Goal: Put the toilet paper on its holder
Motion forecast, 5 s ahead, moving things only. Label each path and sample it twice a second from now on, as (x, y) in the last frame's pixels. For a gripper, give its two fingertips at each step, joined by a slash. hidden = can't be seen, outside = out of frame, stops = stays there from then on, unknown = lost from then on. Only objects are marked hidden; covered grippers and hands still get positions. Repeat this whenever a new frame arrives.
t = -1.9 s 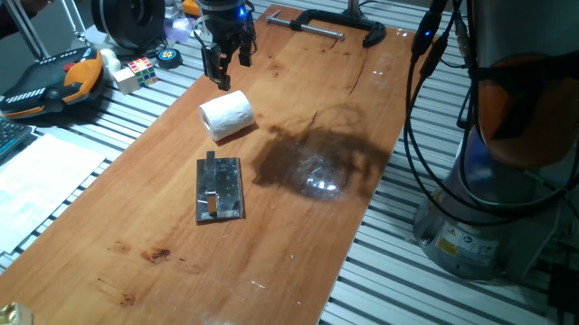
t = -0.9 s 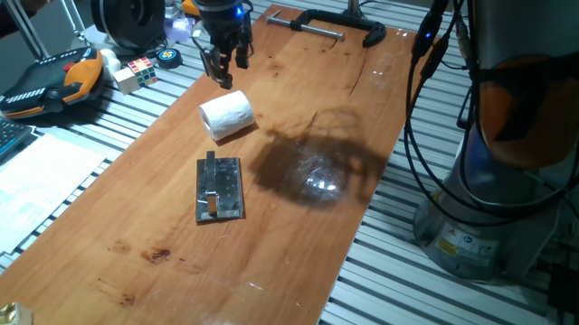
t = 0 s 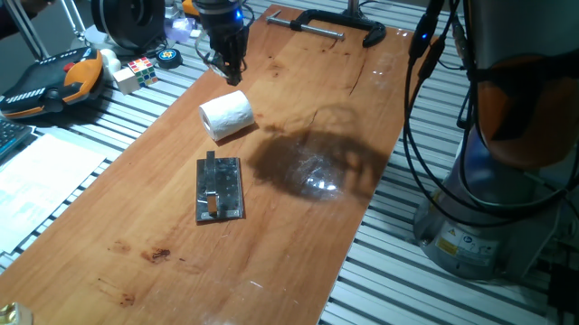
gripper: (234, 86)/(234, 86) (233, 88)/(233, 88) (234, 89)/(234, 89) (234, 91)/(234, 91) (234, 91)/(234, 91) (235, 92)/(235, 92) (235, 93)/(235, 93) (236, 96)/(236, 96) stops

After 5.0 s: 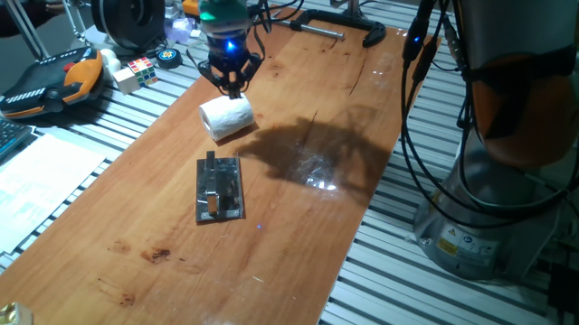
gripper: (235, 99)/(235, 99) (240, 99)/(240, 99) (239, 96)/(239, 96) (237, 96)/(237, 96) (237, 97)/(237, 97) (237, 97)/(237, 97) (236, 94)/(236, 94) (235, 93)/(235, 93) (235, 93)/(235, 93) (231, 93)/(234, 95) (223, 87)/(237, 98)

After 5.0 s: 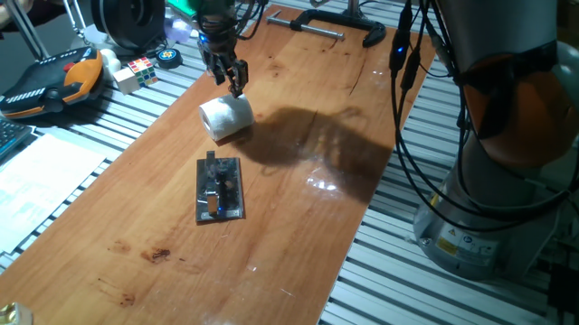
gripper: (223, 87)/(237, 98) (219, 83)/(238, 102) (219, 89)/(237, 107) (219, 94)/(236, 112) (218, 99)/(233, 117) (216, 102)/(231, 120) (216, 103)/(231, 121) (216, 104)/(231, 122) (216, 105)/(232, 123) (219, 109)/(232, 121) (218, 102)/(229, 112)

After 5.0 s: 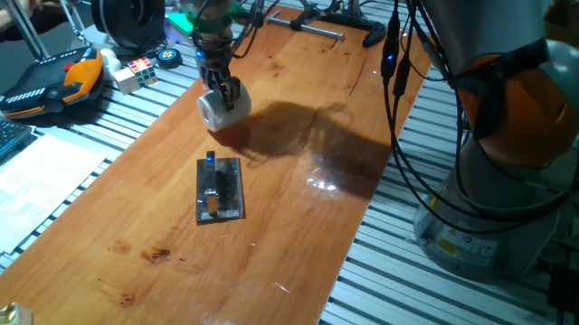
white toilet paper roll: (224, 107) (219, 107) (216, 118) (214, 125) (212, 129) (211, 132) (211, 134) (210, 135) (209, 135) (208, 138) (208, 143)
gripper: (218, 102)/(229, 112) (213, 101)/(226, 111) (207, 110)/(224, 117) (205, 119)/(224, 125) (204, 125)/(225, 128) (202, 129)/(224, 130) (200, 132)/(222, 130) (198, 134)/(220, 130) (198, 135)/(220, 131) (198, 137)/(220, 132) (197, 141)/(220, 137)

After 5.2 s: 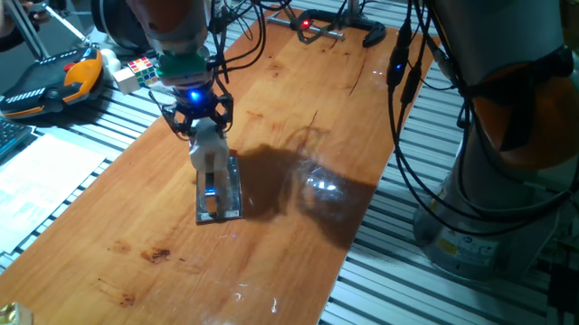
white toilet paper roll: (208, 145) (208, 150) (207, 154) (206, 156) (207, 158) (208, 159) (208, 159) (209, 159) (209, 161) (210, 167) (211, 172)
gripper: (197, 143)/(220, 139) (197, 148)/(220, 144) (196, 152)/(219, 148) (195, 155)/(218, 151) (196, 156)/(219, 152) (197, 157)/(220, 154) (197, 157)/(220, 154) (198, 158)/(220, 153) (198, 158)/(222, 154) (199, 165)/(222, 160) (199, 171)/(223, 167)

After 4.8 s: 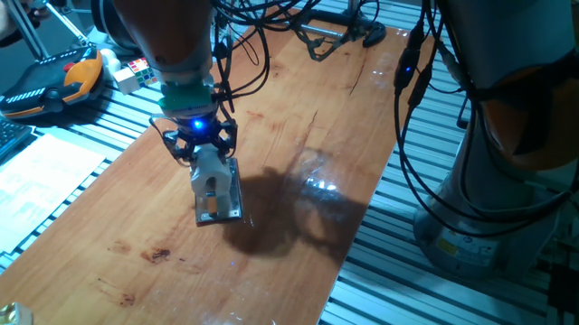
gripper: (199, 168)/(222, 164) (200, 174)/(224, 170) (201, 176)/(225, 171) (199, 176)/(227, 171) (191, 172)/(232, 166) (187, 163)/(228, 159) (182, 165)/(225, 162) (183, 160)/(225, 156) (185, 141)/(228, 137) (200, 117)/(235, 112) (224, 106)/(242, 102)

